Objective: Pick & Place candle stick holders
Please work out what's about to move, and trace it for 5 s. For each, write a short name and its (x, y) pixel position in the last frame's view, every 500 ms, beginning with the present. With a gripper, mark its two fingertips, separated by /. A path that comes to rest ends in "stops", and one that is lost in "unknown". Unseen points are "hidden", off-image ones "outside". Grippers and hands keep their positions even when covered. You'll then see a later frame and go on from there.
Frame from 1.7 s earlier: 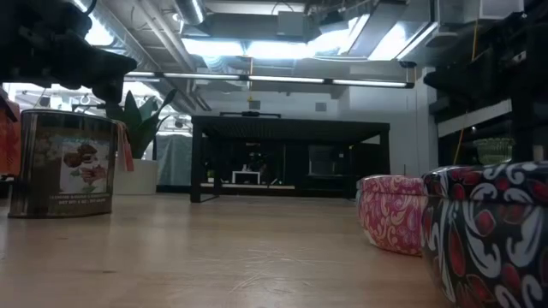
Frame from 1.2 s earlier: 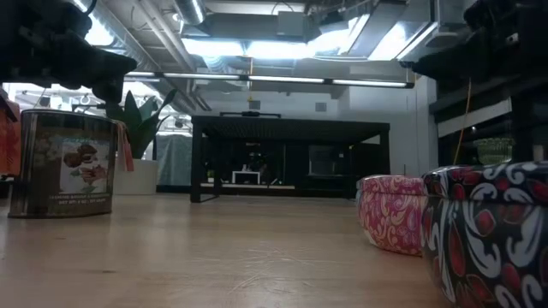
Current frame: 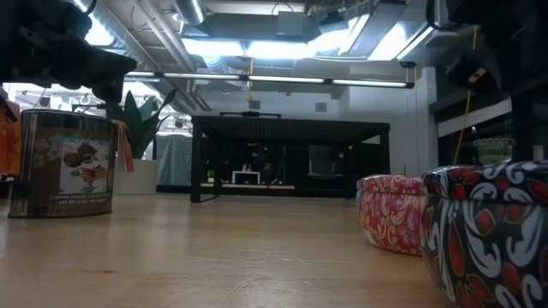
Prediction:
ribbed glass candlestick holder: (496, 183) (496, 183) (496, 183) (498, 183) (507, 180) (511, 142) (478, 82) (425, 92) (372, 102) (339, 109) (338, 113)
robot's right gripper: (535, 67)/(510, 87) (514, 106)/(496, 115) (513, 132)/(496, 137) (514, 149)/(501, 151) (511, 153)/(505, 154) (516, 102)/(513, 104) (465, 22)/(462, 25) (392, 23)/(391, 24) (352, 67)/(351, 67) (343, 96)/(343, 96) (339, 98)/(338, 98)

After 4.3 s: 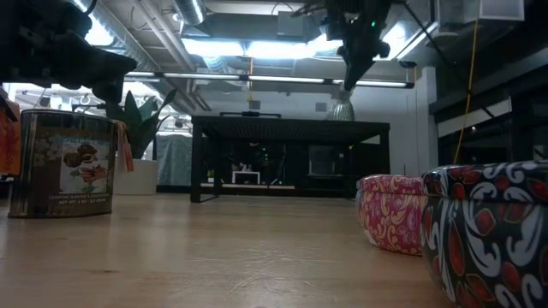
robot's right gripper: (346, 87)/(346, 87) (340, 99)/(339, 99) (339, 98)/(338, 98) (337, 97)/(336, 97) (338, 98)/(337, 98) (340, 98)/(339, 98) (338, 97)/(336, 97) (333, 69)/(331, 70) (342, 44)/(339, 49) (355, 30)/(351, 39) (361, 25)/(357, 35)

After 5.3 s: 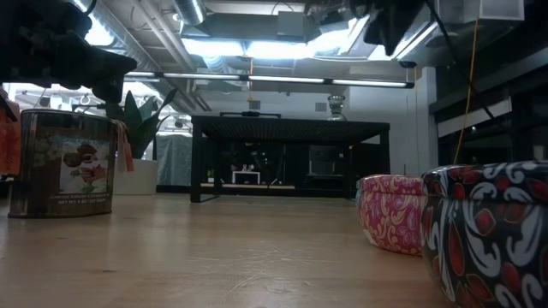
robot's right gripper: (398, 42)/(392, 53) (443, 76)/(437, 86) (500, 77)/(491, 88) outside outside outside outside outside outside outside outside

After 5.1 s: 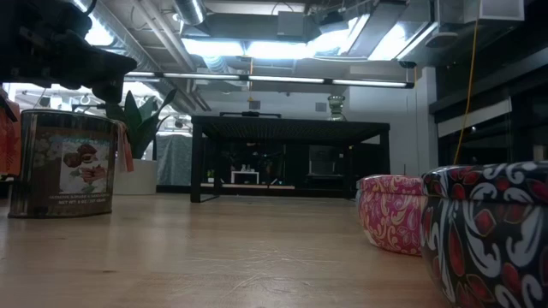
ribbed glass candlestick holder: hidden hidden (450, 176) (430, 176) (424, 163) (432, 144) (415, 114) (378, 79) (355, 63) (351, 77) (347, 90)
robot's right gripper: outside outside (447, 153)/(445, 152) (432, 155)/(430, 155) (426, 140)/(424, 140) (433, 112)/(431, 113) (404, 59)/(402, 61) (374, 34)/(372, 36) (366, 25)/(365, 27) (358, 42)/(358, 43) (354, 69)/(353, 69)

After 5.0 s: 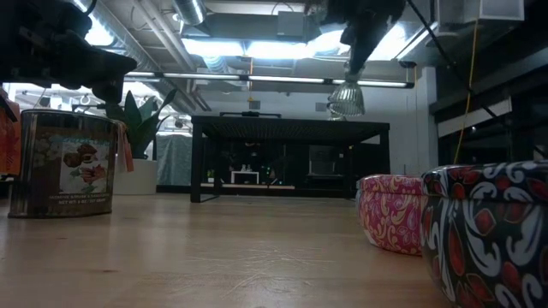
ribbed glass candlestick holder: (347, 90) (349, 93) (351, 96) (347, 104) stops
robot's right gripper: (354, 69)/(353, 69) (370, 59)/(368, 60) (356, 74)/(355, 74) (351, 89)/(349, 89) (350, 90)/(348, 90) (351, 90)/(347, 91) (352, 66)/(348, 66) (370, 31)/(365, 34) (398, 15)/(389, 22) (437, 18)/(424, 31) (493, 26)/(474, 42)

